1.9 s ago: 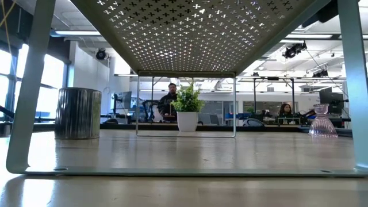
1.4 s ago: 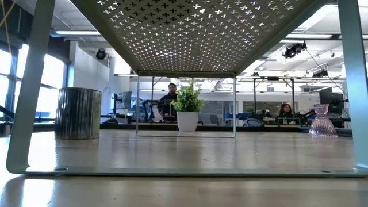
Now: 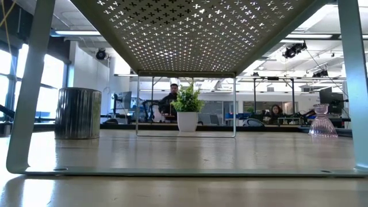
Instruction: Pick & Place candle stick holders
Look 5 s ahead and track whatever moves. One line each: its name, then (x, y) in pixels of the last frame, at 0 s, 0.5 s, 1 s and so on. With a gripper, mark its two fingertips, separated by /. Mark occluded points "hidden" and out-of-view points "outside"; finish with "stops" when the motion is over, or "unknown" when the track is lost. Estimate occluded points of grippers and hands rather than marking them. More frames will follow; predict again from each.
left gripper: outside outside outside outside outside outside (53, 48)/(68, 50) (66, 49)/(83, 60) (75, 69)/(91, 81) (68, 92)/(88, 102) (64, 84)/(85, 102)

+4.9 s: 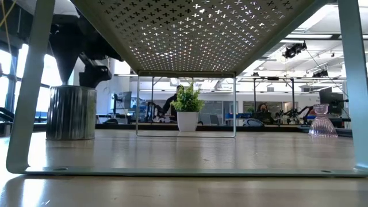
left gripper: (64, 85)/(86, 102) (63, 80)/(84, 101) (67, 89)/(89, 99) (69, 90)/(92, 97) (73, 73)/(92, 87) (63, 68)/(87, 82) (60, 73)/(84, 86) (56, 87)/(80, 94) (54, 103)/(78, 104) (58, 111)/(81, 108) (59, 111)/(81, 108)

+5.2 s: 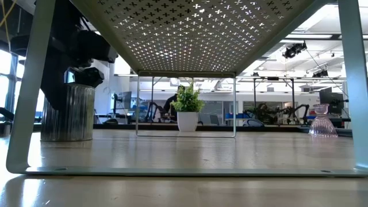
ribbed silver cylindrical candle holder: (68, 112) (68, 112) (69, 112) (70, 111) (69, 110) (68, 109) (72, 110) (79, 112) (85, 113) (52, 84) (44, 42)
left gripper: (58, 110)/(81, 108) (63, 110)/(82, 108) (62, 113)/(82, 110) (62, 116)/(82, 112) (60, 116)/(81, 111) (58, 114)/(80, 111) (62, 117)/(83, 112) (70, 120)/(89, 114) (80, 120)/(95, 114) (40, 91)/(63, 86) (29, 49)/(56, 47)

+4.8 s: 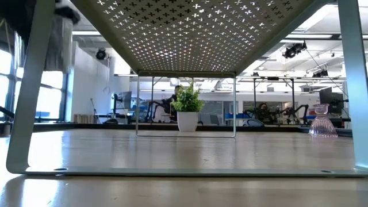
left gripper: (29, 49)/(56, 47) outside outside outside (148, 14)/(160, 26) (148, 16)/(160, 28) (148, 19)/(160, 31) (149, 22)/(160, 33) (150, 23)/(162, 34) stops

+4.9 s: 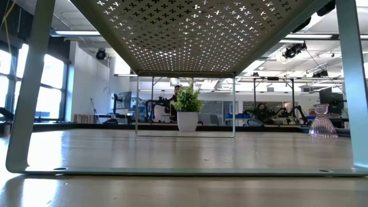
right gripper: outside outside outside outside (260, 33)/(275, 43) (282, 51)/(302, 60) (310, 65)/(342, 68) (311, 77)/(343, 78) (305, 89)/(334, 89) (302, 100)/(328, 99) (302, 105)/(327, 104)

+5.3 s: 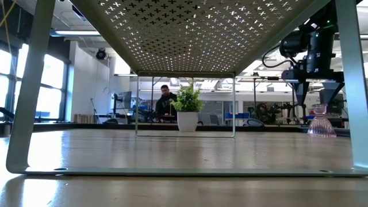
right gripper: (301, 106)/(326, 105) (299, 105)/(324, 105) (295, 105)/(319, 106) (294, 105)/(319, 106) (295, 105)/(320, 106) (296, 106)/(322, 106) (299, 112)/(326, 113) stops

